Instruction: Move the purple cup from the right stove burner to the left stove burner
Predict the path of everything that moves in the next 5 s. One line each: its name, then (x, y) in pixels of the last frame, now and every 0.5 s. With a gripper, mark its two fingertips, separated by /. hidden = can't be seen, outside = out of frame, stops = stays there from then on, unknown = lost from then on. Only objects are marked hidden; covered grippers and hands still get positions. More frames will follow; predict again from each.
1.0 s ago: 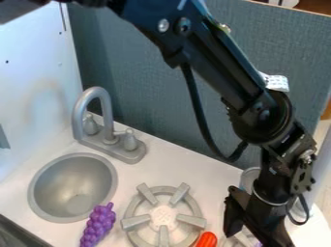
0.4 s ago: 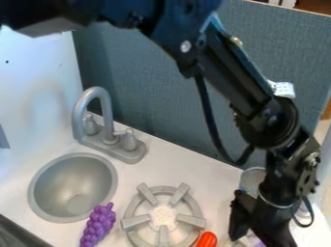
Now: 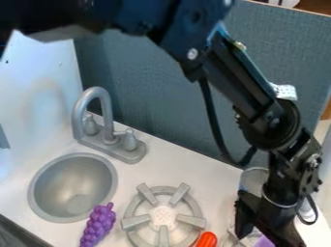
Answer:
purple cup: (266, 245) (266, 245) (266, 245) (265, 245) (265, 245) (229, 237) (166, 201) (172, 207) (167, 207) (154, 201) (164, 203)
black robot gripper: (240, 238)/(282, 245) (242, 238)/(276, 245) (244, 239)/(271, 245) (246, 242)/(264, 245) (248, 245)/(255, 245) (207, 224)/(215, 229) (143, 192)/(152, 196) (151, 201)/(159, 204) (147, 199)/(156, 202) (134, 194)/(142, 197) (143, 198)/(151, 200)

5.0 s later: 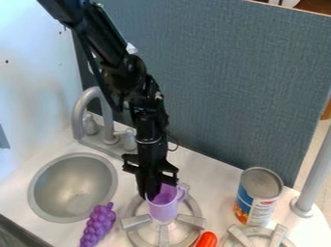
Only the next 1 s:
black robot gripper: (143, 198)/(151, 200) (144, 202)/(158, 206) (137, 194)/(165, 204)

